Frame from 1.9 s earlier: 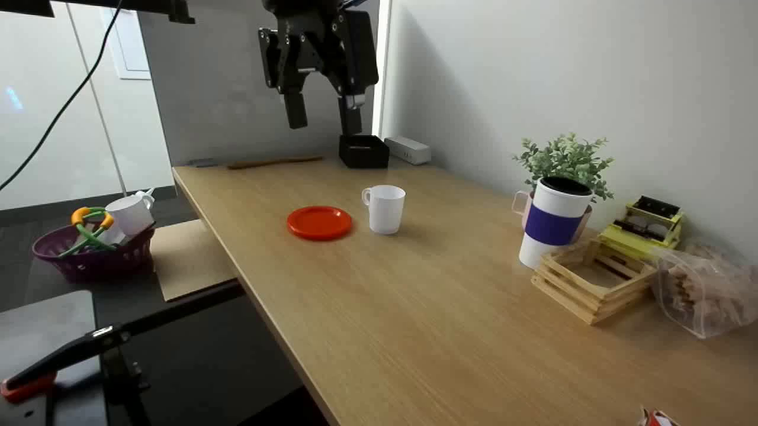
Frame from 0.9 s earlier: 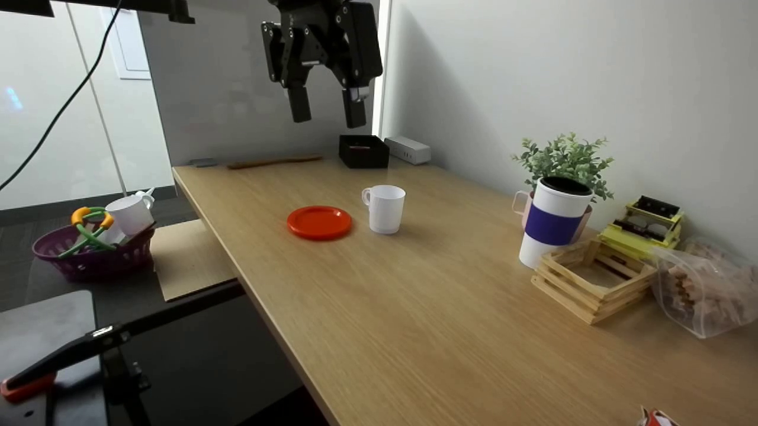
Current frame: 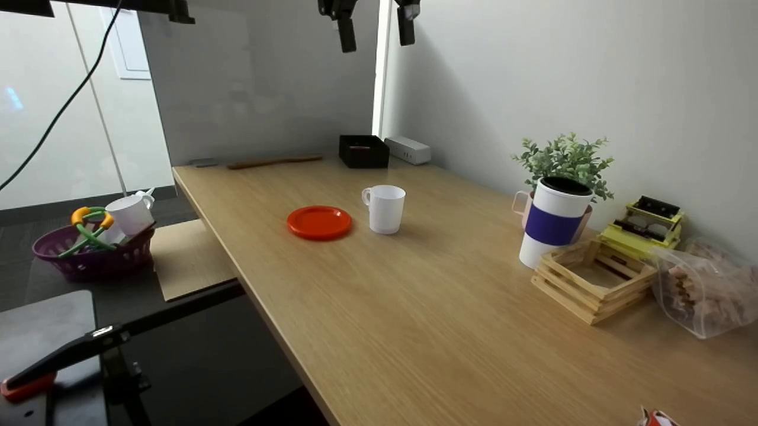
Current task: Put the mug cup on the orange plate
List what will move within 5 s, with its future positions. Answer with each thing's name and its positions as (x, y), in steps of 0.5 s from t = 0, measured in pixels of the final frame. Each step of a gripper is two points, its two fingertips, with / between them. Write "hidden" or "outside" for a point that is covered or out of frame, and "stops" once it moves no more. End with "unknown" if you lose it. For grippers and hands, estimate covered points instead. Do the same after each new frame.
gripper: (407, 43)/(353, 50) (425, 50)/(373, 50) (429, 55)/(377, 54) (440, 97)/(390, 85) (436, 141)/(391, 126) (437, 151)/(393, 134) (439, 158)/(397, 142) (433, 179)/(394, 162) (424, 188)/(387, 170) (428, 194)/(391, 177) (422, 204)/(386, 186)

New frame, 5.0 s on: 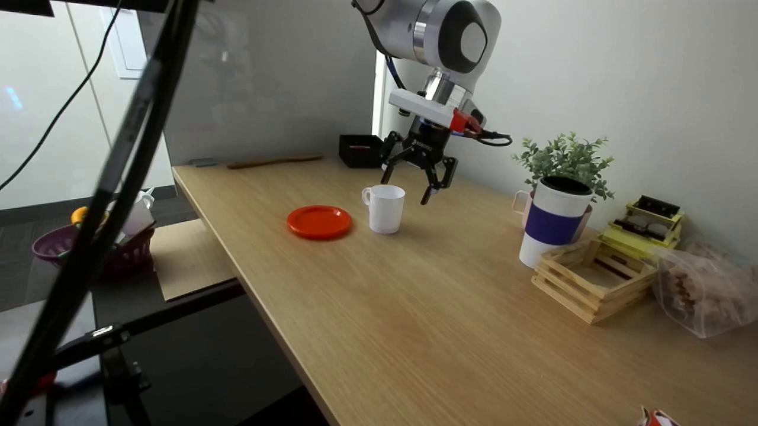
white mug: (385, 208) (385, 208) (384, 208) (374, 196) (367, 187) (356, 189) (348, 193) (340, 185) (326, 198) (317, 199) (310, 197)
gripper: (422, 204)/(386, 186) (413, 218)/(383, 202) (400, 212)/(389, 207) (393, 200)/(392, 199) (386, 186)/(386, 186) (371, 192)/(371, 192) (364, 196)/(364, 195) (356, 183)/(355, 183) (340, 199)/(340, 199) (331, 201)/(331, 200) (327, 198)/(326, 197)

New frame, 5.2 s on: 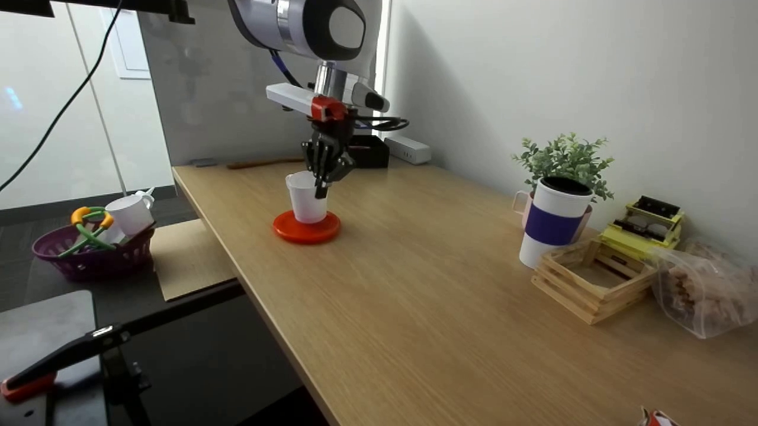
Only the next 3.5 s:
gripper: (321, 196)/(320, 196) (309, 199)/(308, 199) (310, 202)/(310, 202) (312, 208)/(301, 199) (317, 202)/(292, 182) (309, 182)/(279, 164) (296, 162)/(263, 147) (295, 163)/(263, 148)

